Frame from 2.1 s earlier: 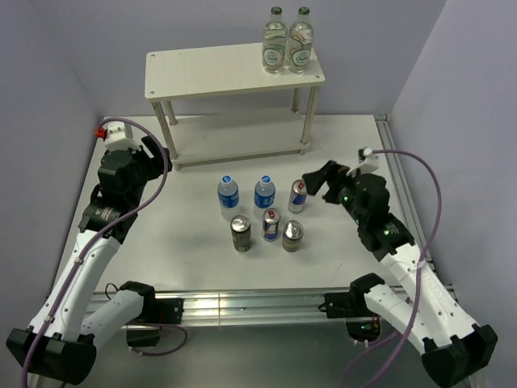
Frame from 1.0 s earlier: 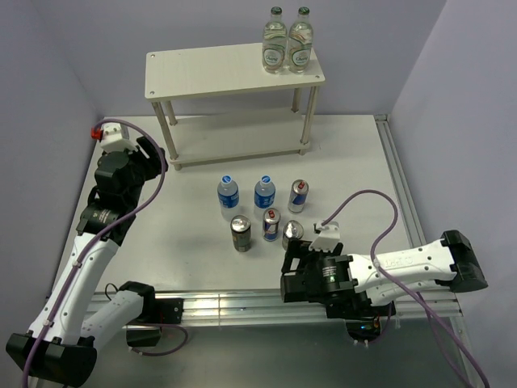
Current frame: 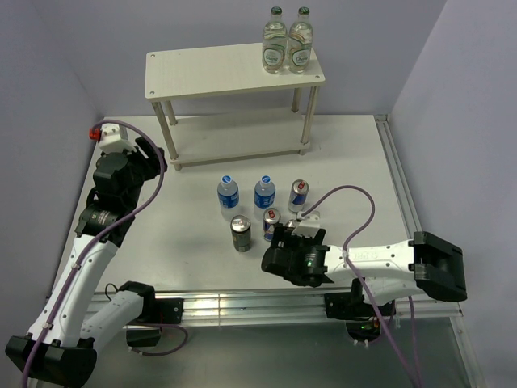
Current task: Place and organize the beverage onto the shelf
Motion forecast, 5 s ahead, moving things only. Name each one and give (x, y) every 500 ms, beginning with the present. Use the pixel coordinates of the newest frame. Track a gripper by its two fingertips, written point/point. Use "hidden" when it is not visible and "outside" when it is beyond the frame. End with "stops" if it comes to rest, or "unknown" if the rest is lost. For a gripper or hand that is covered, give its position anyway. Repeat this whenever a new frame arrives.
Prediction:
black and yellow can: (292, 235) hidden (299, 200) (288, 145) hidden hidden hidden hidden hidden (282, 115) (281, 116)
robot's right gripper: (278, 233)/(306, 237) (286, 233)/(305, 237) (282, 195)/(303, 198) (275, 140)/(296, 144) (282, 135)/(300, 139) (274, 129)/(291, 132) (274, 122)/(290, 125) (274, 117)/(295, 123) (277, 118)/(301, 125) (283, 118)/(308, 126) (300, 157)/(327, 168)

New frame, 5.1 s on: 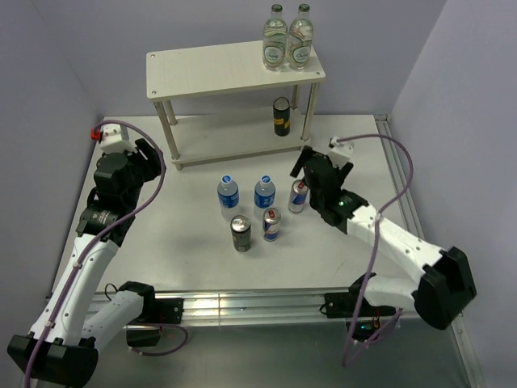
blue-label plastic bottle: (229, 198) (229, 198) (229, 198) (229, 198) (228, 198) (228, 197) hidden (169, 61) hidden hidden (165, 39)
robot's left gripper: (141, 157)/(160, 152) (149, 157)/(174, 153) (191, 175)/(216, 178) (206, 201)/(232, 203) (216, 197)/(242, 199) (222, 192)/(234, 193) (201, 128)/(220, 128) (160, 52)/(181, 48) (168, 46)/(187, 43) (151, 34)/(182, 28) (144, 31)/(179, 23)
robot's right gripper: (301, 162)/(327, 172) (290, 201)/(318, 207) (289, 208)/(317, 213) (293, 210)/(320, 215) stops

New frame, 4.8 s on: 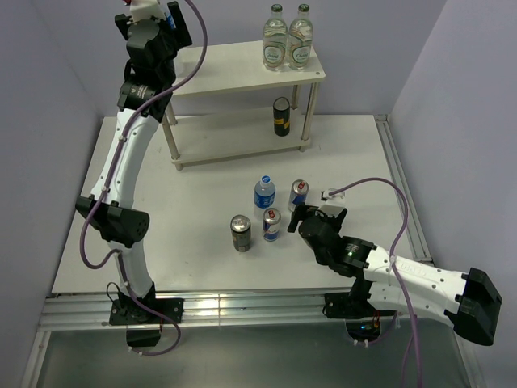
robot's left gripper: (144, 27)/(177, 19) (161, 64)/(199, 61) (220, 160)/(247, 169) (248, 179)/(272, 192) (255, 185)/(278, 196) (257, 189)/(269, 193) (243, 152)/(261, 157) (178, 59)/(201, 55) (193, 58)/(215, 56) (189, 50)/(210, 48) (170, 33)/(204, 27)

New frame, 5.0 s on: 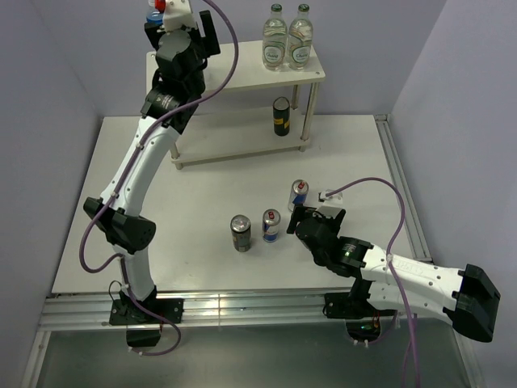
blue-label plastic bottle: hidden hidden (209, 55) (205, 66) (206, 123) (207, 247) (201, 271) (202, 269) (210, 261) (211, 227) (207, 167)
black and yellow can: (241, 234) (241, 234) (241, 234) (241, 234) (245, 241) (258, 265) (270, 277) (278, 260) (280, 256) (278, 260) (275, 265)
robot's left gripper: (170, 33)/(204, 27) (175, 34)/(207, 27) (184, 25)/(207, 20) (191, 19)/(215, 16) outside (174, 14)/(211, 9) (169, 129)/(205, 121) (173, 249)/(204, 239) (190, 264)/(216, 249) (205, 260)/(224, 248) (200, 211)/(216, 204)

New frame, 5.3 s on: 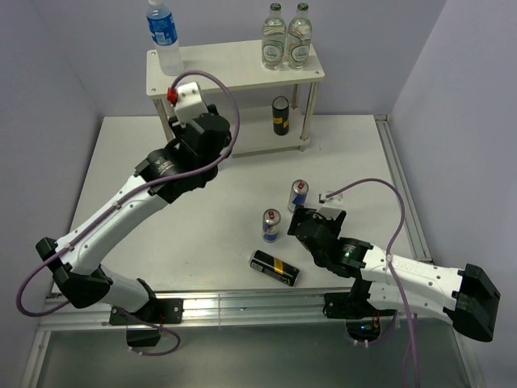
blue-label plastic bottle: (205, 137) (191, 52) (187, 42) stops
robot's left gripper: (196, 131)/(216, 125) (181, 39)/(204, 35) (174, 42)/(193, 40) (174, 42)/(194, 39) (165, 37)/(199, 31) (195, 93)/(234, 93) (232, 228)/(254, 241) (254, 228)/(275, 242) (272, 216)/(283, 222) (228, 165)/(244, 166) (185, 129)/(201, 125)

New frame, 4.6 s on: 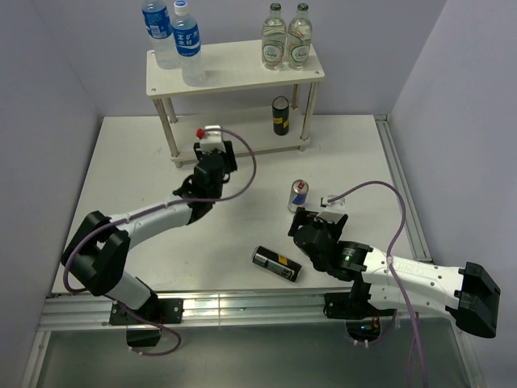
robot's left gripper: (214, 150)/(230, 149) (185, 132)/(200, 128) (181, 137)/(196, 133) (181, 131)/(204, 124) (175, 131)/(202, 124) (237, 173)/(260, 182) (276, 197)/(294, 212) (292, 189)/(310, 203) (285, 183)/(298, 190) (222, 133)/(238, 134) (202, 132)/(217, 132)
robot's right gripper: (295, 216)/(323, 220) (296, 216)/(323, 220) (296, 216)/(323, 220) (294, 217)/(322, 220) (294, 217)/(322, 220) (297, 215)/(324, 220) (315, 210)/(339, 220) (313, 211)/(338, 221) (312, 212)/(337, 221) stops

